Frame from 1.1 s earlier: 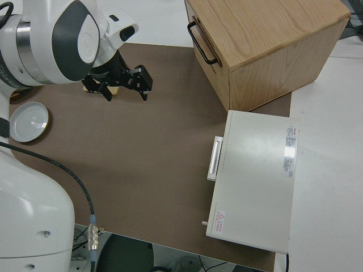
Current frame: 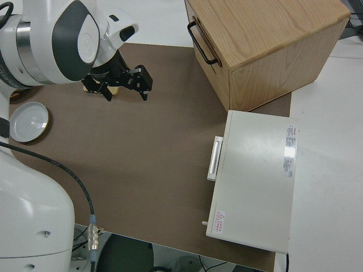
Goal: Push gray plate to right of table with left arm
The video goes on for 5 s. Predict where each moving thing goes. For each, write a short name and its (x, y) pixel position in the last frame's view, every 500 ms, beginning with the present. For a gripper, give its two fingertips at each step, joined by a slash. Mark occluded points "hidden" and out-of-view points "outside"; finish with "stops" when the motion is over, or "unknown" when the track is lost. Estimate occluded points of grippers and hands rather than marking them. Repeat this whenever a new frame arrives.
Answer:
gray plate: (29, 122) (29, 122) (29, 122) (29, 122) (29, 122) (29, 122) (29, 122) (30, 122) (33, 124) (36, 125) (49, 131)
left gripper: outside outside outside outside outside outside outside (18, 129)/(4, 131) (20, 128)/(11, 130) (22, 128)/(17, 130) (34, 135)/(32, 136)

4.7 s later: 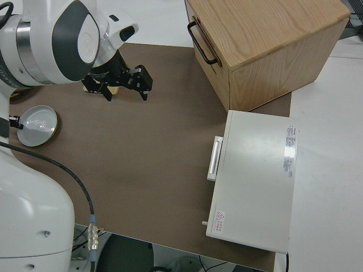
gray plate: (37, 126) (60, 136) (83, 146) (98, 149) (114, 152) (124, 154) stops
left gripper: (23, 128)/(20, 129) (44, 141)/(42, 142) (65, 153)/(63, 154) (81, 157)/(78, 159) (98, 162)/(94, 164) (108, 162)/(97, 164) (100, 150)/(75, 154) (55, 117)/(30, 118) outside outside outside

